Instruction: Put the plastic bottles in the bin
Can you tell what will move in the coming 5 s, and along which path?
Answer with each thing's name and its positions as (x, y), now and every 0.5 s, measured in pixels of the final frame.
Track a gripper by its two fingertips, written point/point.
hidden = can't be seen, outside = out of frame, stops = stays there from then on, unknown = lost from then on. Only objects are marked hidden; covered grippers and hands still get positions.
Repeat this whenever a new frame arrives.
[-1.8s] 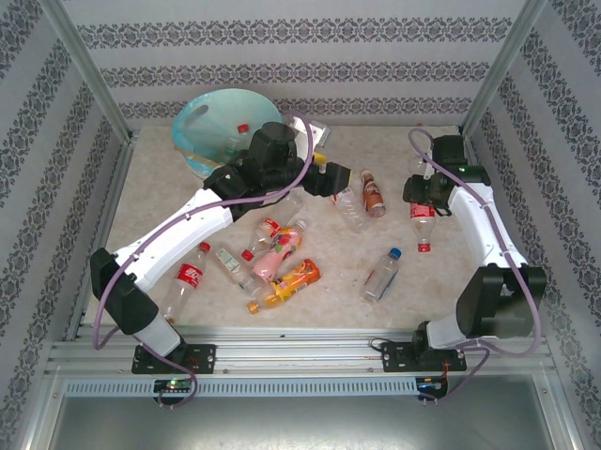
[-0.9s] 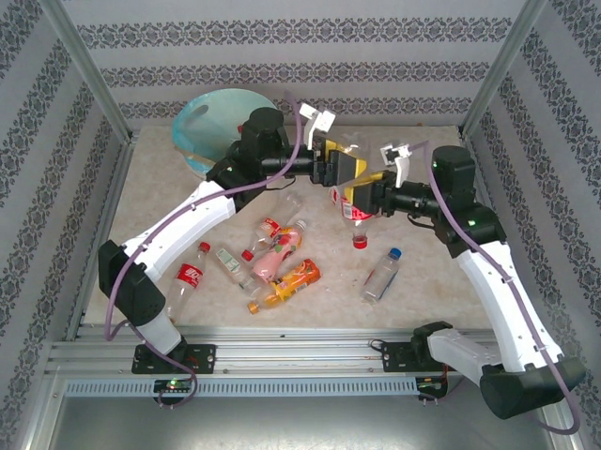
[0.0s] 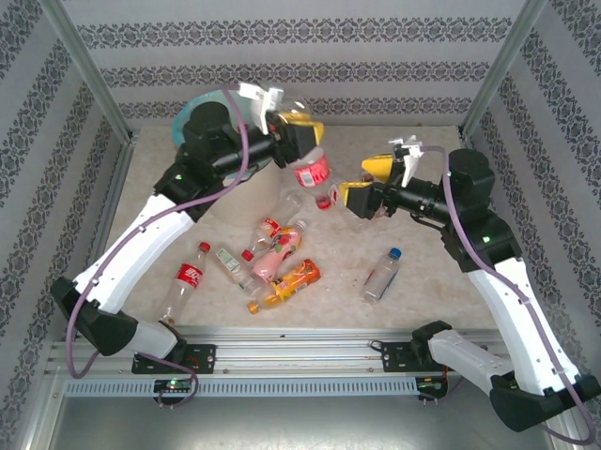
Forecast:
clear cola bottle with red label and red cap: (307, 155) (224, 92) (225, 131) (239, 152) (239, 157) stops
robot's left gripper: (310, 119)/(322, 127) (207, 51)/(230, 56) (216, 98)/(233, 101) (223, 110)/(254, 116) (225, 110)/(252, 115) (217, 90)/(247, 95) (199, 102)/(232, 116) (274, 185)/(295, 211) (269, 206)/(290, 232) (267, 208)/(289, 235) (269, 204)/(291, 231)
robot's right gripper: (340, 186)/(361, 166) (352, 178)/(378, 159) (355, 184)/(381, 166) (351, 190)/(378, 171) (350, 191)/(377, 172) (334, 195)/(360, 182) (371, 231)/(403, 233) (374, 270)/(408, 279) (366, 274)/(398, 283) (364, 282)/(389, 289) (363, 280)/(383, 285)

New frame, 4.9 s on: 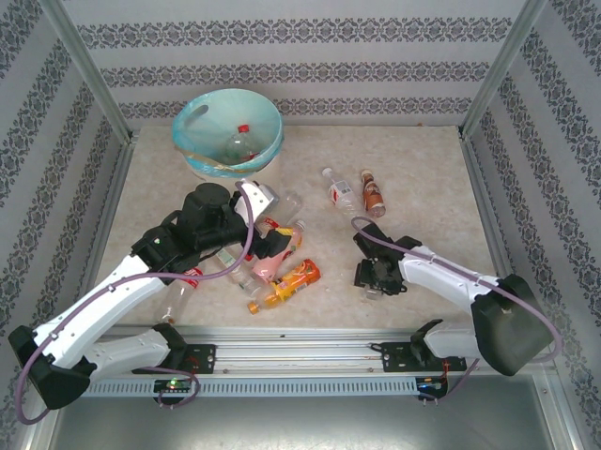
Fiji water bottle with blue cap: (379, 273) (380, 252) (369, 230) (356, 210) (351, 193) (347, 187) (342, 185) (338, 181) (335, 177) (330, 180) (306, 193)
robot's left gripper: (269, 205)/(291, 232) (267, 192)/(294, 215) (269, 173)/(298, 187) (279, 167)/(302, 175) (272, 162)/(293, 171) (261, 163)/(282, 174) (263, 163)/(282, 172) (272, 157)/(287, 164) (270, 153)/(283, 161) (258, 151)/(271, 159) (273, 150)/(275, 157)
robot's right gripper: (363, 282)/(384, 287) (365, 268)/(384, 271) (360, 251)/(378, 251) (340, 229)/(355, 225) (335, 217)/(349, 211) (331, 211)/(344, 204) (327, 209)/(339, 200) (323, 204)/(334, 193) (319, 202)/(330, 191) (318, 205)/(328, 193) (296, 221)/(304, 208)

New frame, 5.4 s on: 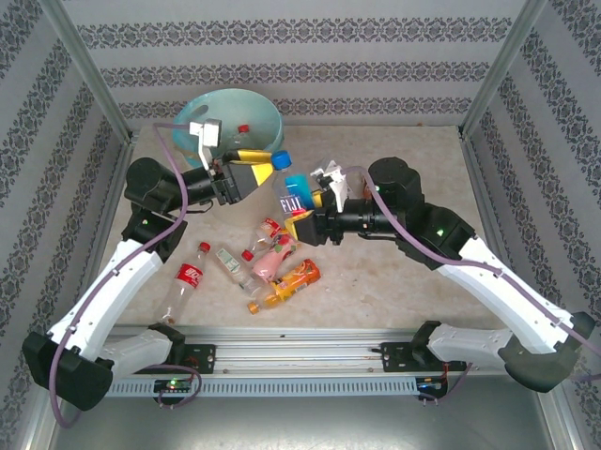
Fiji water bottle with blue cap: (295, 194) (280, 202) (277, 203) (267, 192) (246, 161) (224, 122) (226, 134) (228, 147) (233, 156) (237, 157) (240, 157)
robot's left gripper: (272, 157)/(271, 168) (276, 167)/(275, 176) (271, 169)/(272, 173) (259, 160)/(262, 164) (215, 125)/(222, 128) (205, 88)/(216, 90) (205, 94)/(214, 94) (221, 121)/(230, 122) (230, 132)/(237, 133) (224, 135)/(245, 136) (221, 126)/(243, 126)
robot's right gripper: (286, 224)/(293, 211) (273, 232)/(280, 219) (272, 235)/(280, 219) (283, 217)/(304, 189) (336, 191)/(367, 172) (347, 185)/(380, 170) (356, 189)/(388, 175) (363, 195)/(395, 183) (357, 193)/(388, 183) (357, 192)/(387, 182) (343, 191)/(374, 181)

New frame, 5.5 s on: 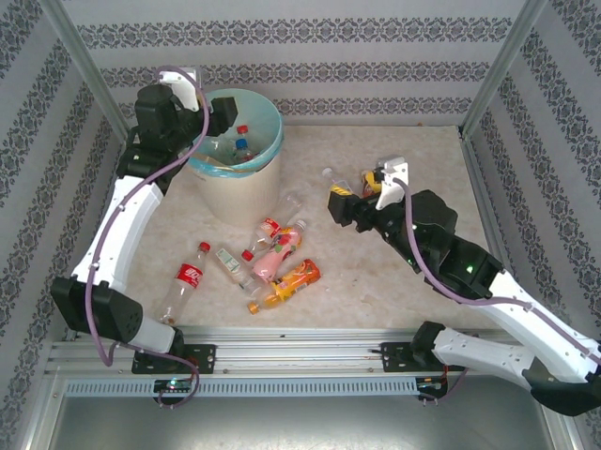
brown coffee bottle with cream cap: (373, 195) (373, 195) (373, 195) (373, 195) (373, 195) (373, 196) (375, 196) (376, 194) (379, 192) (377, 187) (344, 181)
robot's left gripper: (205, 98)/(231, 100) (182, 116)/(211, 123) (214, 189)/(234, 201) (245, 205)/(261, 217) (242, 202)/(260, 213) (241, 200)/(260, 210) (240, 200)/(259, 210) (240, 199)/(259, 209) (239, 199)/(259, 209) (236, 192)/(257, 200) (248, 155)/(265, 160)
robot's right gripper: (333, 187)/(365, 177) (302, 193)/(333, 180) (356, 181)/(382, 183) (363, 183)/(386, 185) (364, 193)/(384, 194) (366, 201)/(384, 201) (366, 203)/(386, 204) (367, 205)/(388, 206) (369, 207)/(386, 207) (379, 199)/(396, 199) (331, 212)/(347, 206)

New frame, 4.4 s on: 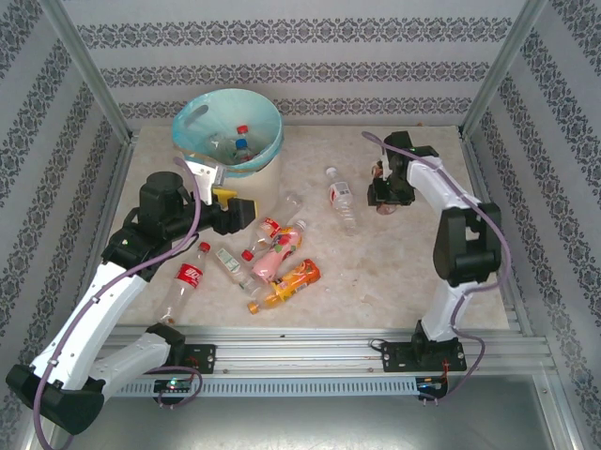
brown coffee bottle with cream cap: (383, 188) (352, 180) (310, 186) (285, 192) (280, 194) (258, 160) (236, 125) (236, 124) (241, 131) (248, 150) (250, 151)
robot's left gripper: (238, 196)/(258, 204) (241, 160)/(260, 166) (267, 152)/(277, 161) (275, 160)/(280, 168) (273, 163)/(276, 167) (235, 124)/(245, 128) (208, 86)/(223, 89) (223, 95)/(236, 97) (233, 107)/(245, 109) (235, 118)/(253, 121) (232, 119)/(253, 122)
robot's right gripper: (375, 204)/(393, 204) (345, 207)/(361, 203) (301, 216)/(311, 205) (284, 222)/(292, 209) (281, 225)/(290, 209) (298, 197)/(323, 172) (334, 183)/(367, 166) (330, 181)/(363, 166) stops

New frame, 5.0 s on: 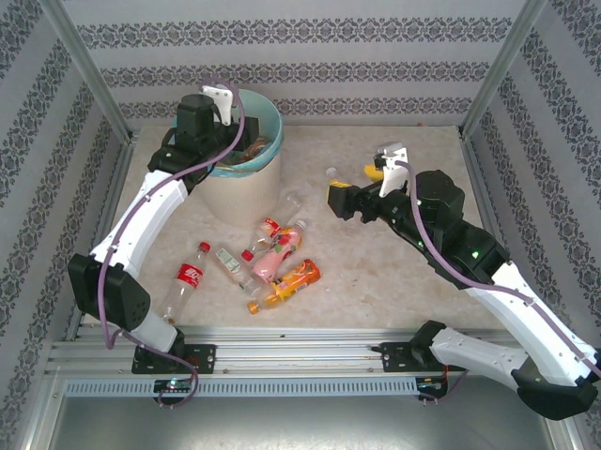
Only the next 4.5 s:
clear water bottle with white cap and red-white label: (342, 201) (342, 201) (342, 201) (342, 201) (342, 201) (343, 199) (347, 191) (350, 184) (347, 181) (326, 188)
robot's left gripper: (232, 119)/(253, 122) (231, 125)/(251, 127) (219, 108)/(241, 110) (212, 166)/(232, 177) (219, 206)/(236, 217) (220, 214)/(238, 223) (220, 213)/(238, 222) (224, 173)/(242, 180) (251, 141)/(271, 151) (279, 144)/(297, 160)
robot's right gripper: (330, 183)/(364, 170) (328, 185)/(361, 172) (312, 188)/(344, 175) (338, 191)/(370, 189) (338, 207)/(365, 205) (336, 217)/(357, 213) (342, 212)/(360, 209) (345, 211)/(364, 207) (340, 214)/(356, 207) (322, 222)/(333, 210)

